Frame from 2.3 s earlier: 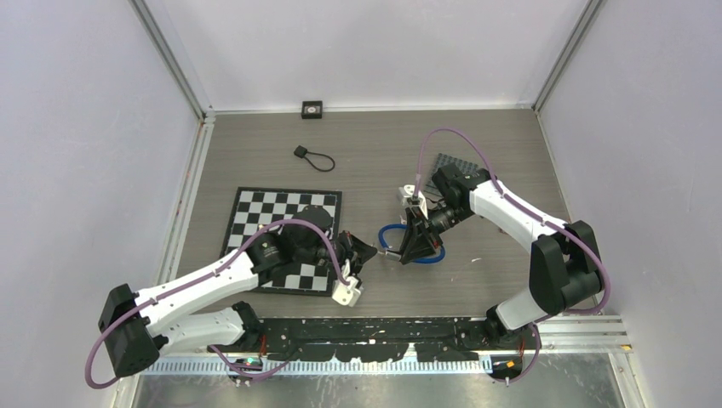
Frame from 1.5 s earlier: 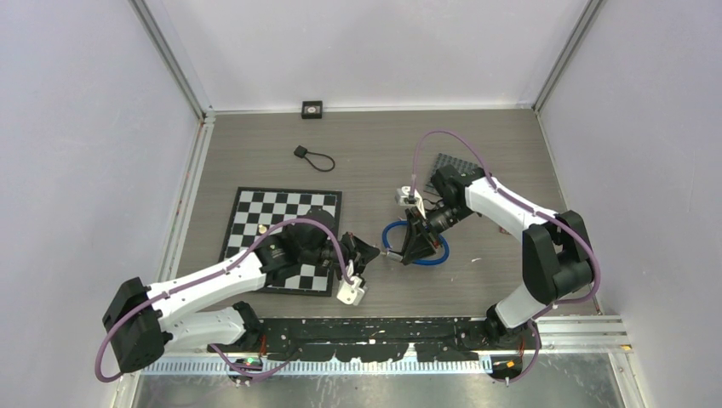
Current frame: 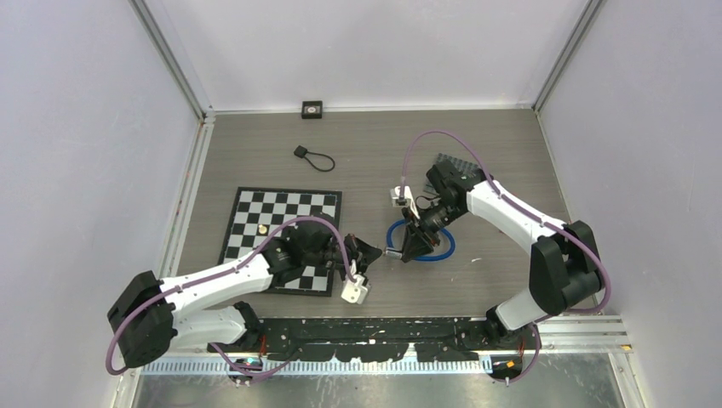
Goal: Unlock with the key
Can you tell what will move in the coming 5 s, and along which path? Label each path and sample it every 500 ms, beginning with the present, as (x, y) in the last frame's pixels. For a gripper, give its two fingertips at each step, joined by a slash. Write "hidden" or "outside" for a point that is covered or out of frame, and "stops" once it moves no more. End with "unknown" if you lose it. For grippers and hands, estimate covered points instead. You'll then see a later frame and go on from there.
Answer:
blue cable lock: (420, 240) (427, 244) (425, 244) (421, 240) (427, 232) (430, 229) (431, 229) stops
small silver key: (384, 252) (387, 256) (386, 253) (377, 250) (382, 236) (384, 232) (386, 232) (388, 231) stops
robot's left gripper: (382, 254)/(381, 255) (387, 257)/(386, 258) (386, 251)/(382, 263) (372, 228)/(367, 263) (358, 211)/(365, 239) (372, 232)/(377, 235) (380, 230)/(385, 228) (384, 229)/(386, 228) (386, 228)/(386, 227) (389, 227)/(389, 226) (392, 234)/(393, 234)
robot's right gripper: (401, 259)/(400, 253) (407, 263)/(405, 258) (404, 260)/(403, 254) (402, 258)/(401, 251) (405, 247)/(405, 240) (407, 243)/(408, 235) (408, 242)/(409, 234) (408, 242)/(409, 234) (408, 241)/(409, 233) (409, 239)/(410, 232) (412, 245)/(413, 237)

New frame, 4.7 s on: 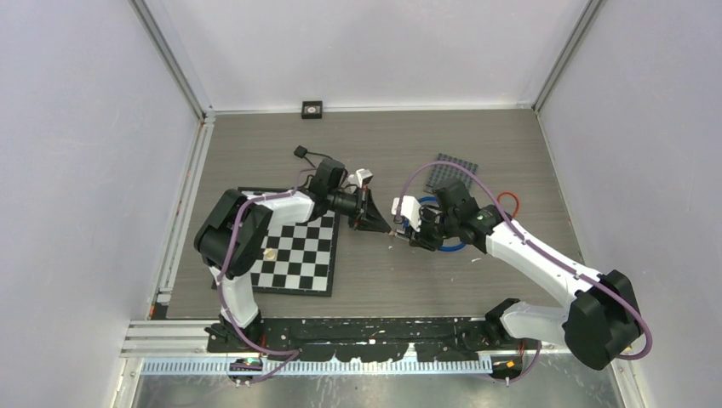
blue cable lock: (434, 224) (436, 227) (437, 231) (436, 235) (436, 239) (435, 238) (435, 235) (436, 235) (440, 237) (443, 236) (446, 235)
robot's right gripper: (410, 242)/(412, 235) (412, 247)/(414, 240) (410, 248)/(412, 242) (404, 247)/(405, 242) (402, 238)/(403, 233) (407, 251)/(409, 236) (398, 255)/(400, 243) (401, 248)/(403, 240) (404, 259)/(405, 252) (411, 249)/(414, 241) (414, 250)/(417, 242)

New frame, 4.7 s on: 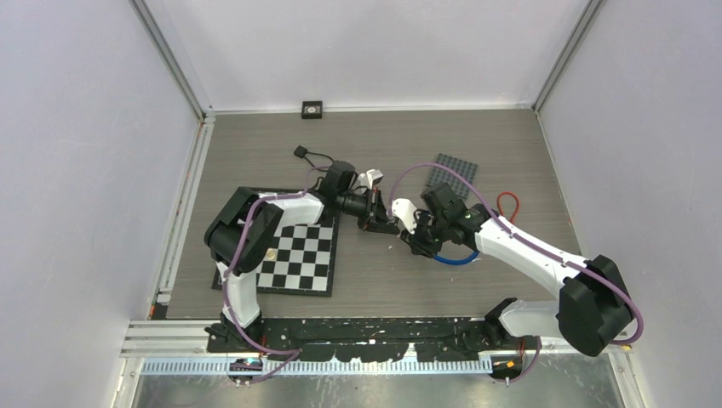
blue cable lock: (444, 234) (445, 236) (436, 235) (430, 210) (425, 206) (413, 202) (402, 198) (396, 205) (401, 212) stops
small silver key: (398, 233) (399, 238) (392, 240) (386, 232) (379, 228) (356, 229) (334, 231) (316, 251) (327, 281) (338, 284) (346, 275)
robot's left gripper: (400, 233)/(400, 233) (399, 233)/(399, 233) (391, 240)/(391, 240) (386, 227)/(386, 247) (363, 209)/(373, 217) (321, 185)/(339, 192) (306, 180)/(325, 187) (299, 177)/(319, 184) (289, 172)/(311, 178) stops
robot's right gripper: (413, 250)/(416, 241) (412, 251)/(414, 243) (405, 257)/(406, 251) (403, 247)/(405, 240) (393, 241)/(394, 232) (375, 247)/(374, 237) (377, 218)/(374, 208) (368, 217)/(364, 207) (374, 256)/(370, 248) (377, 271)/(373, 262) (378, 277)/(368, 248)

